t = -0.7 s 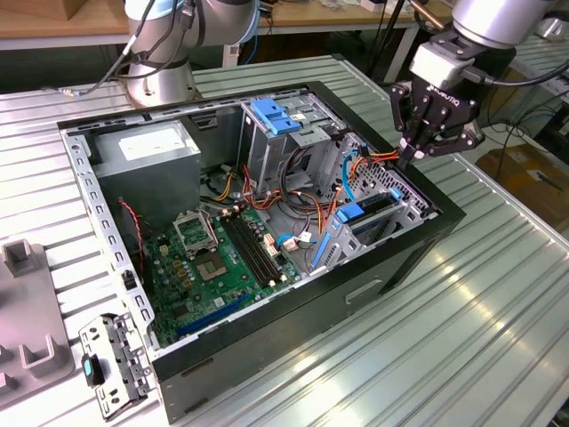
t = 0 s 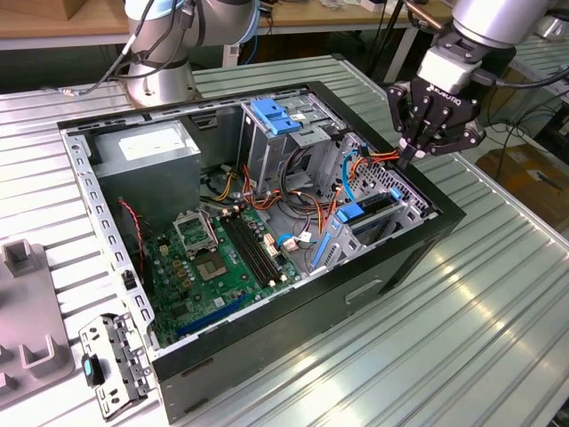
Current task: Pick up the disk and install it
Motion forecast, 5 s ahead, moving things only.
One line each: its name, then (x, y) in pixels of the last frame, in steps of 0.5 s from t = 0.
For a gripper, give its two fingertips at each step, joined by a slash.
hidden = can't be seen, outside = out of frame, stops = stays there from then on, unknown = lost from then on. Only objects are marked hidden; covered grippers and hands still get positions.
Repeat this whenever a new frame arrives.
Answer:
gripper: (405, 161)/(406, 162) (405, 161)/(406, 161) (405, 161)/(406, 161) (405, 161)/(406, 161) (405, 161)/(406, 161) (405, 161)/(406, 161) (405, 161)/(406, 161) (406, 159)/(407, 160) (407, 153)/(407, 153) stops

